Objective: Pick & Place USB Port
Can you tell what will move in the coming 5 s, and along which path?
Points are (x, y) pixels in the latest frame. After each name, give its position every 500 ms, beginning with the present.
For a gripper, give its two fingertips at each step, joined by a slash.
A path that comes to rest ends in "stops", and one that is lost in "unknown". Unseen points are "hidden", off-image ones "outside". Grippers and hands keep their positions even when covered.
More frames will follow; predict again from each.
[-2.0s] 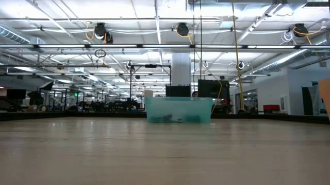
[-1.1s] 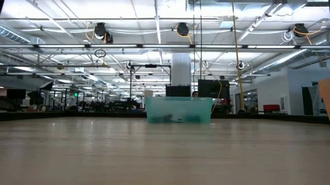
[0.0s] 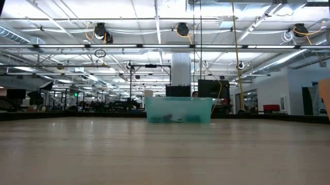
coiled white USB cable: hidden hidden hidden hidden hidden (143, 6) (154, 6) (162, 4) (166, 5) (170, 6) (210, 15)
robot's right gripper: outside outside outside outside outside/(184, 12) outside/(180, 13) outside/(182, 16) (167, 12)/(180, 27) (169, 17)/(181, 28) (172, 22)/(173, 23) (193, 30)/(194, 31)

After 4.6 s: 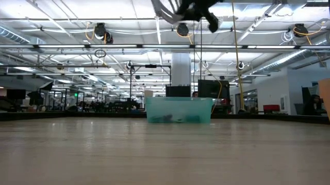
coiled white USB cable: (171, 6) (220, 17) (269, 27) (318, 38) hidden hidden hidden hidden hidden hidden hidden
robot's right gripper: (175, 22)/(176, 23) (202, 30)/(203, 31) outside outside outside outside outside outside outside outside outside

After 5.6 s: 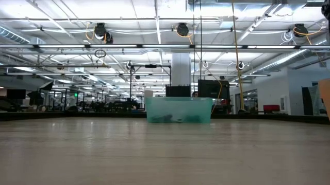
robot's right gripper: outside outside outside (256, 18)/(256, 18) (244, 37)/(244, 37) (265, 7)/(265, 7) (260, 28)/(260, 28) (257, 47)/(257, 47) (266, 40)/(266, 40) (265, 42)/(265, 42) (264, 44)/(264, 44)

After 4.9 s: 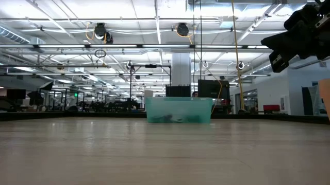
robot's left gripper: outside outside outside outside (78, 5)/(78, 5) (74, 12)/(74, 12) (79, 28)/(79, 28) (82, 44)/(82, 43) (82, 43)/(82, 42) (82, 54)/(82, 54) (83, 56)/(82, 56)
robot's right gripper: (264, 46)/(264, 46) (264, 41)/(264, 41) stops

